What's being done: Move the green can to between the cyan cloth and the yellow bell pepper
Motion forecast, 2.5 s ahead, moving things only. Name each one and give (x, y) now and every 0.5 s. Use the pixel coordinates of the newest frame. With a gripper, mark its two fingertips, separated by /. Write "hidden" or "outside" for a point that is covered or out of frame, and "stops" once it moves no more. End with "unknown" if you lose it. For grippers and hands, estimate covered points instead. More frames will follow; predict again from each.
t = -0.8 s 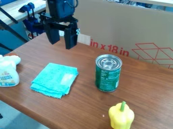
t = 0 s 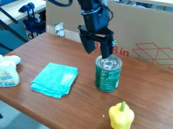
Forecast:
green can: (108, 73) (108, 73) (108, 73) (105, 76) (97, 83) (89, 94)
black robot gripper: (92, 51)/(107, 57) (97, 57)/(112, 63) (98, 57)/(113, 64) (90, 61)/(105, 70) (78, 69)/(94, 79) (65, 80)/(82, 90)

